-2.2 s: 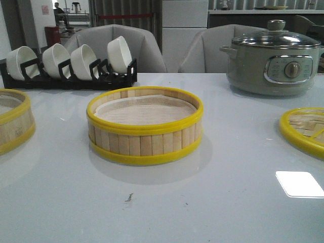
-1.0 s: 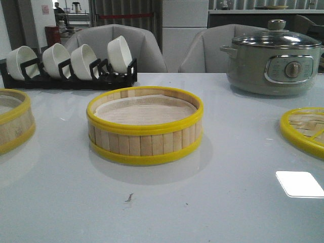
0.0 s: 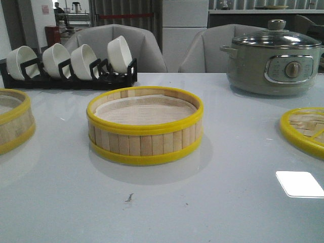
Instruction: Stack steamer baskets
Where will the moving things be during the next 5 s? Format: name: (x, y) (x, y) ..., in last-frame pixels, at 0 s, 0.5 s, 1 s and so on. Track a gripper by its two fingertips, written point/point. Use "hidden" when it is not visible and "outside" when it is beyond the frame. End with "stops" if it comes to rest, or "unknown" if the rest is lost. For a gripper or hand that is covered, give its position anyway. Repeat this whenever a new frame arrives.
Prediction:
yellow-rimmed bamboo steamer basket: (13, 120) (13, 120) (13, 120) (13, 120) (14, 122) (17, 105) (68, 97) (132, 92) (139, 95) (143, 96) (144, 96)
robot's left gripper: outside outside outside (15, 105)/(39, 104) (28, 132)/(48, 132) (43, 111)/(50, 111) (141, 54)/(148, 53) (189, 96)/(196, 97) (196, 105)/(204, 106) (199, 108)/(206, 108) (196, 92)/(217, 94)

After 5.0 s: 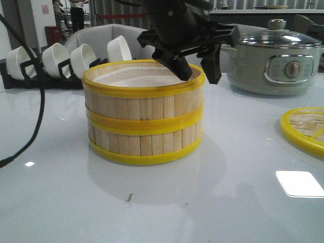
robot's left gripper: (196, 89)/(217, 91) (161, 4)/(167, 3) outside outside outside outside stops

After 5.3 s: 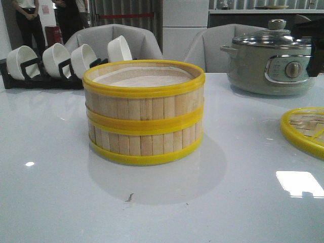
yellow-rimmed woven steamer lid: (309, 131) (309, 131) (309, 131) (309, 131) (309, 131) (309, 131) (309, 131) (305, 115) (271, 78) (168, 62) (140, 65)
robot's right gripper: outside outside outside outside outside outside outside outside (287, 62)/(302, 62) (171, 47)/(183, 47) (153, 66)/(165, 65)

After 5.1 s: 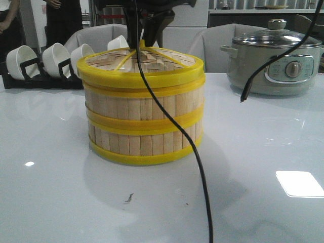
robot's right gripper: (153, 66)/(165, 65) (159, 67)/(171, 66) (157, 68)/(169, 68) (157, 69)/(169, 68) (154, 69)/(169, 68) (161, 6)/(178, 7) outside outside outside outside outside

